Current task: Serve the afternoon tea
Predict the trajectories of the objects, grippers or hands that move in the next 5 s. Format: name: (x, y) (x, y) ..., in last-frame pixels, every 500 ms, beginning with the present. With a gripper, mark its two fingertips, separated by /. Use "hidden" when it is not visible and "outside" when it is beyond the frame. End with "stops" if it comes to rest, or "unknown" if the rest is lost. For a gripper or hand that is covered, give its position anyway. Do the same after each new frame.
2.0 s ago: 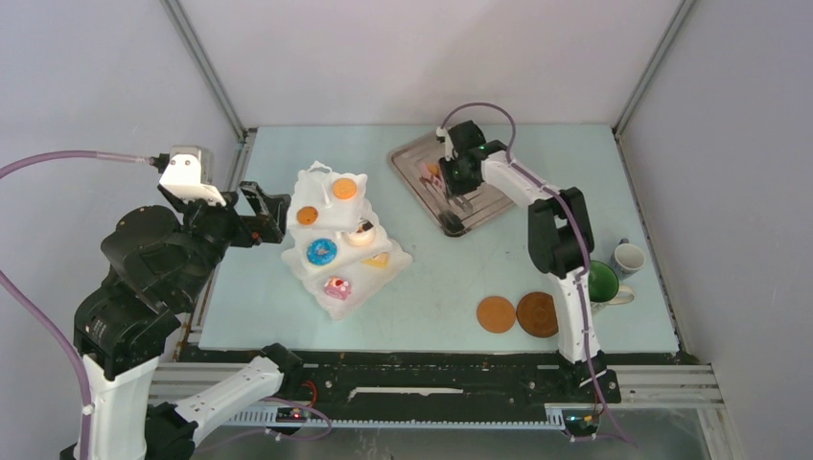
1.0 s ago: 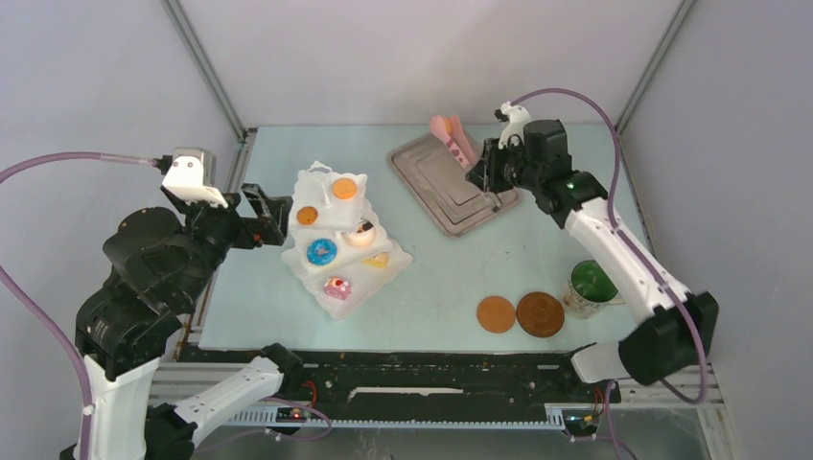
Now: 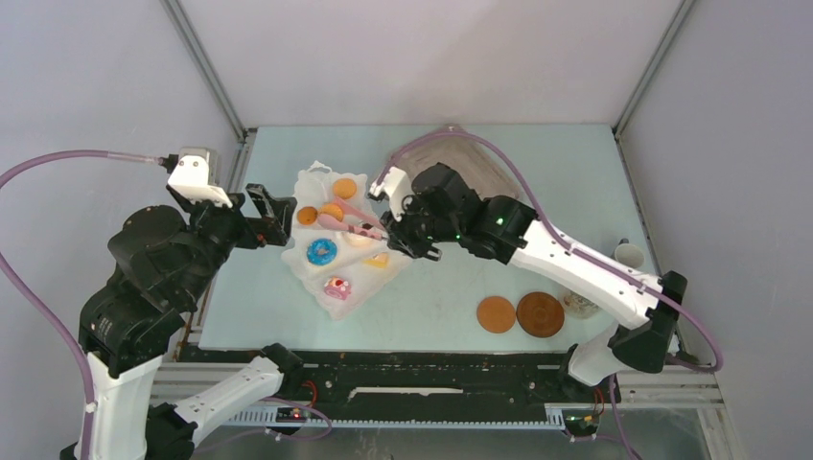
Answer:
pink tongs: (373, 230) (375, 228) (377, 225) (391, 214) (417, 199) (443, 183) (443, 186) (441, 191) stops
left gripper: (252, 186)/(296, 200) (252, 186)/(296, 200) (252, 185)/(297, 199) (254, 183)/(298, 199) (253, 185)/(298, 200) (252, 187)/(297, 201) (250, 185)/(297, 199) (248, 184)/(296, 198) (255, 199)/(299, 209) (261, 232)/(294, 232) (244, 247)/(277, 245)
right gripper: (387, 243)/(393, 229) (385, 241)/(391, 225) (385, 236)/(393, 219) (396, 225)/(404, 212) (419, 207)/(430, 201) (442, 190)/(456, 189) (442, 189)/(460, 189) (438, 190)/(462, 189) (458, 235)/(484, 238) (488, 313)/(519, 324) (477, 309)/(517, 329)

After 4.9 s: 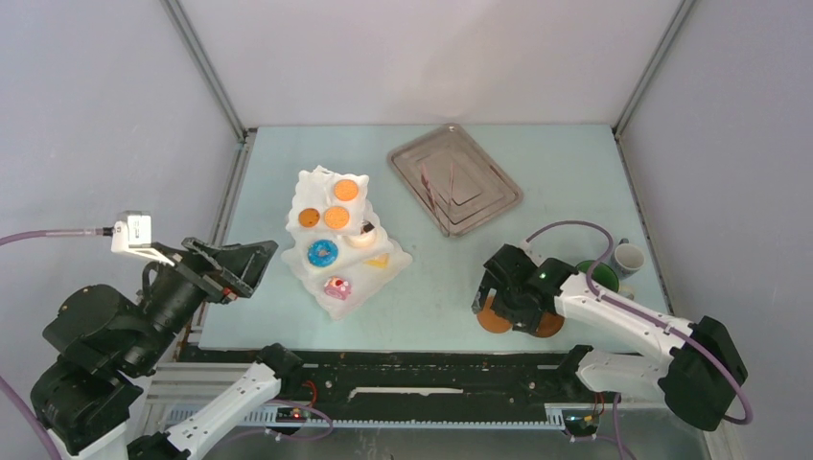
small light brown coaster: (495, 314) (495, 314) (480, 308) (460, 299) (434, 287) stops
small blue-grey cup: (626, 258) (626, 258) (626, 258) (626, 258) (626, 258) hidden (626, 258) (625, 258) (624, 258) (619, 259) (621, 229)
left gripper: (244, 247)/(277, 244) (243, 252)/(274, 250) (243, 254)/(275, 253) (245, 256)/(277, 255) (247, 258)/(279, 258) (253, 255)/(285, 255) (253, 255)/(285, 255) (252, 257)/(284, 257) (251, 258)/(283, 258) (250, 258)/(282, 258) (258, 257)/(290, 258)
right gripper: (476, 309)/(517, 329) (479, 309)/(516, 330) (461, 303)/(500, 319) (443, 293)/(482, 304) (426, 281)/(461, 284) (539, 229)/(566, 246) (605, 233)/(627, 256) (620, 246)/(635, 262) (622, 252)/(633, 265) (625, 258)/(633, 267) (631, 233)/(639, 242)

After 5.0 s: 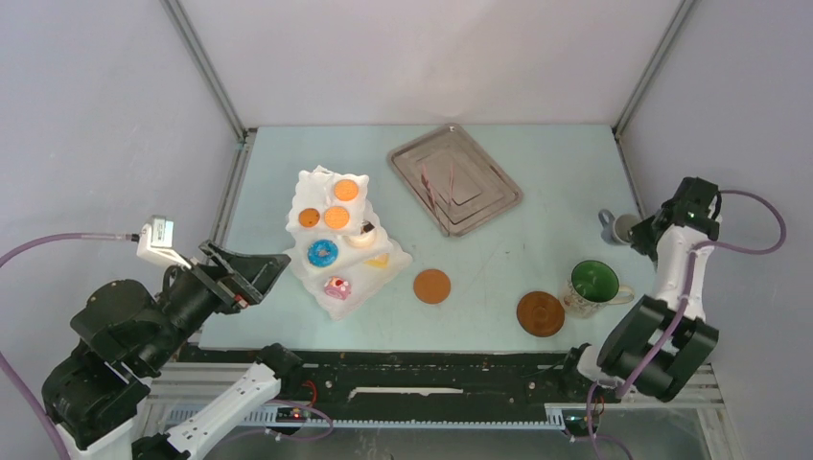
dark wooden coaster: (540, 314) (540, 314) (540, 314) (540, 314) (540, 314) (540, 314) (540, 314) (540, 314) (540, 314) (534, 312) (506, 293)
small blue-grey cup: (621, 229) (497, 231) (439, 265) (431, 270) (427, 277) stops
left gripper: (258, 257)/(290, 258) (263, 256)/(295, 258) (265, 253)/(297, 256) (266, 253)/(297, 255) (267, 253)/(298, 255) (271, 251)/(303, 253) stops
right gripper: (631, 233)/(639, 241) (509, 231)/(517, 237) (450, 257)/(459, 262) (441, 261)/(450, 265) (438, 266)/(446, 270) (433, 268)/(448, 267) (448, 269)/(467, 267) (524, 301)/(547, 306) (532, 306)/(550, 312) (524, 304)/(541, 309) (499, 285)/(514, 288)

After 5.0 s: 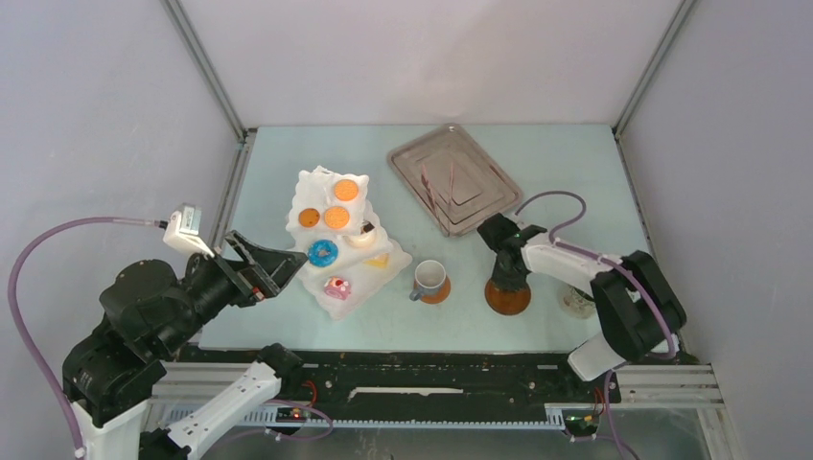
dark wooden coaster: (507, 294) (497, 282) stops
large mug with green interior: (591, 288) (591, 288) (591, 288) (591, 288) (591, 288) (591, 288) (584, 285) (553, 272) (514, 259) (502, 261) (499, 264)
left gripper: (276, 252)/(307, 257) (277, 252)/(308, 257) (280, 250)/(313, 256) (286, 247)/(318, 254) (267, 224)/(319, 254) (275, 223)/(323, 257) (272, 223)/(318, 255) (273, 218)/(318, 250) (278, 211)/(322, 245) stops
right gripper: (499, 286)/(514, 290) (488, 266)/(509, 270) (532, 256)/(554, 273) (602, 253)/(622, 290) (623, 266)/(632, 307) (620, 277)/(621, 307) (611, 273)/(612, 293) (577, 253)/(582, 268) (534, 233)/(543, 248) (519, 233)/(528, 247) (514, 236)/(523, 250)

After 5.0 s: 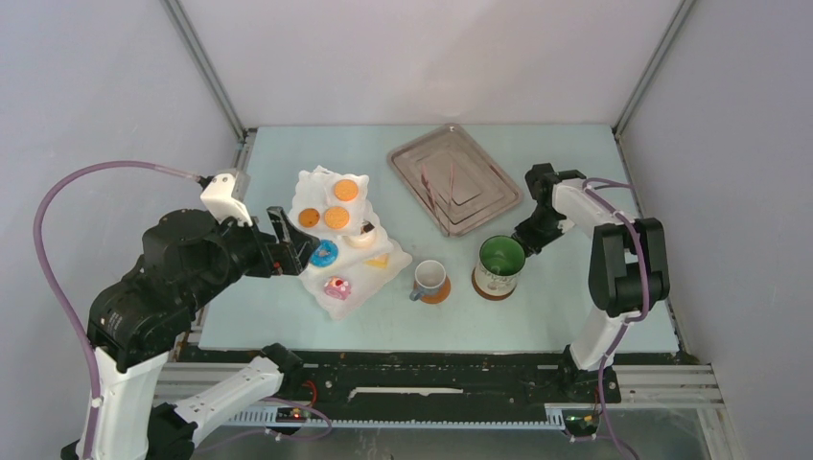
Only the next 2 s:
left gripper: (273, 208)/(318, 240) (273, 208)/(317, 240) (269, 210)/(316, 241) (246, 213)/(299, 238) (201, 209)/(246, 214)
right gripper: (514, 236)/(523, 250) (513, 235)/(522, 251) (505, 230)/(528, 260) (525, 210)/(561, 245) (556, 220)/(584, 260)

